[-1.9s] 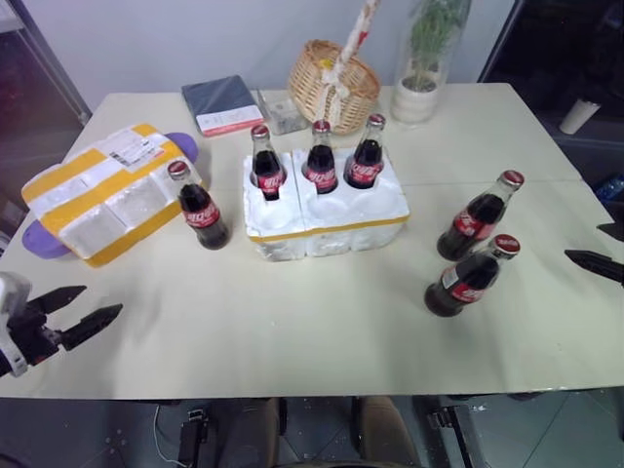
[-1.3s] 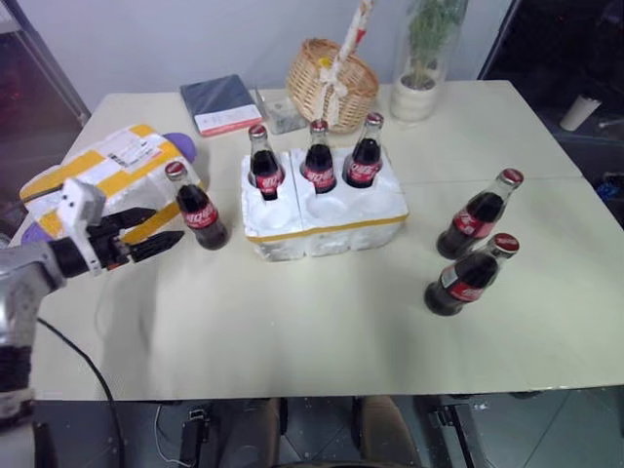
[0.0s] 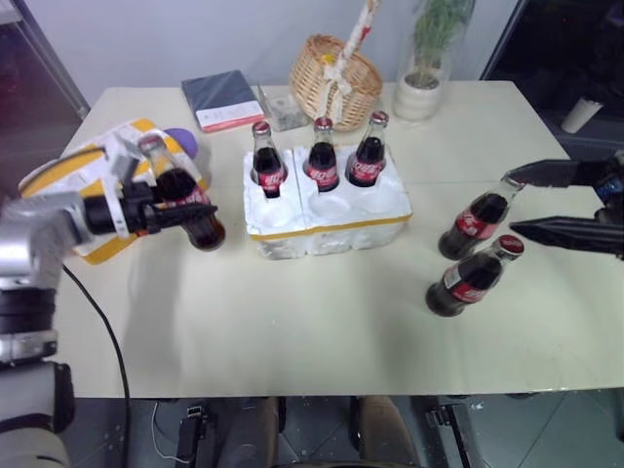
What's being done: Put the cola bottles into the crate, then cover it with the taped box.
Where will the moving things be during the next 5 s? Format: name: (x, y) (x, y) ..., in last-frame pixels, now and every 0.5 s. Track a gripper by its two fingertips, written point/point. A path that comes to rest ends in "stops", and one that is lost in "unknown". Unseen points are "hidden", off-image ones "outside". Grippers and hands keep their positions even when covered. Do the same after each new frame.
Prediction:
glass cola bottle: (185, 198) (205, 179) (240, 190) (270, 199) stops
glass cola bottle: (470, 278) (470, 278) (470, 278) (470, 278) (470, 278) (464, 279) (419, 226) (375, 174) (346, 168) (338, 178) (329, 189)
left gripper: (198, 190)/(217, 208) (218, 171)/(234, 194) (250, 177)/(260, 204) (250, 167)/(255, 200) (258, 233)/(253, 286) (291, 238)/(287, 289) (273, 220)/(276, 267) (255, 203)/(266, 246) (249, 192)/(264, 235) (259, 189)/(272, 234) (268, 187)/(279, 232)
right gripper: (506, 175)/(508, 225) (510, 192)/(504, 239) (518, 205)/(502, 248) (538, 225)/(519, 265) (505, 275)/(481, 310) (473, 266)/(442, 290) (419, 219)/(391, 239) (365, 171)/(340, 189) (365, 174)/(340, 191) (428, 203)/(398, 220) (491, 232)/(456, 249)

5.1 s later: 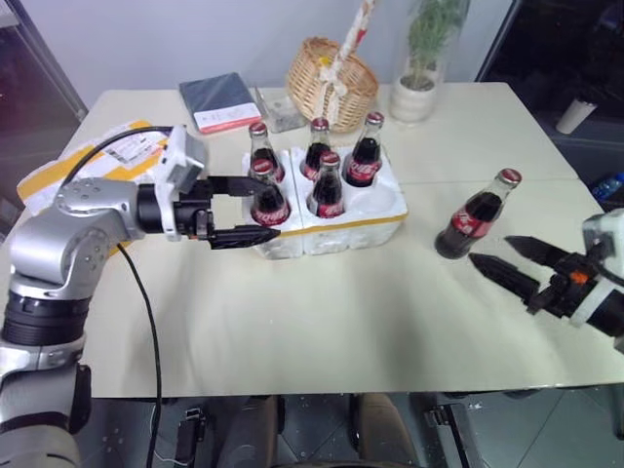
glass cola bottle: (476, 218) (473, 217) (466, 187) (440, 90) (386, 162) (369, 183) (376, 185) stops
white foam box with yellow tape: (112, 192) (112, 192) (112, 192) (112, 192) (112, 192) (112, 192) (112, 192) (113, 190) (111, 180) (148, 101) (232, 88)
left gripper: (270, 186)/(281, 232) (286, 193)/(294, 242) (297, 197)/(303, 250) (296, 197)/(303, 249) (287, 196)/(297, 246) (251, 190)/(268, 239) (89, 223)/(114, 256) (36, 229)/(55, 247) (47, 206)/(61, 219) (62, 132)/(73, 143) (131, 109)/(140, 121)
right gripper: (504, 238)/(468, 254) (494, 217)/(462, 229) (458, 174)/(433, 185) (423, 79)/(395, 93) (377, 153)/(355, 171) (380, 150)/(359, 178) (458, 135)/(436, 168) (495, 141)/(470, 171) (516, 154)/(489, 183) (518, 165)/(490, 195) (511, 167)/(482, 197)

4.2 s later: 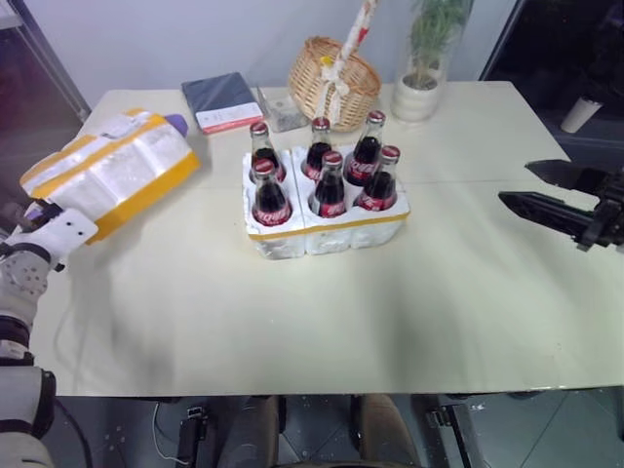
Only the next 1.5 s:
white foam box with yellow tape: (110, 175) (174, 53) (271, 111) (324, 137)
left gripper: (47, 201)/(59, 212) (72, 86)/(83, 97) (171, 124)/(178, 137) (220, 142)/(230, 171)
right gripper: (524, 165)/(497, 195) (514, 165)/(485, 195) (510, 169)/(480, 198) (509, 165)/(479, 194)

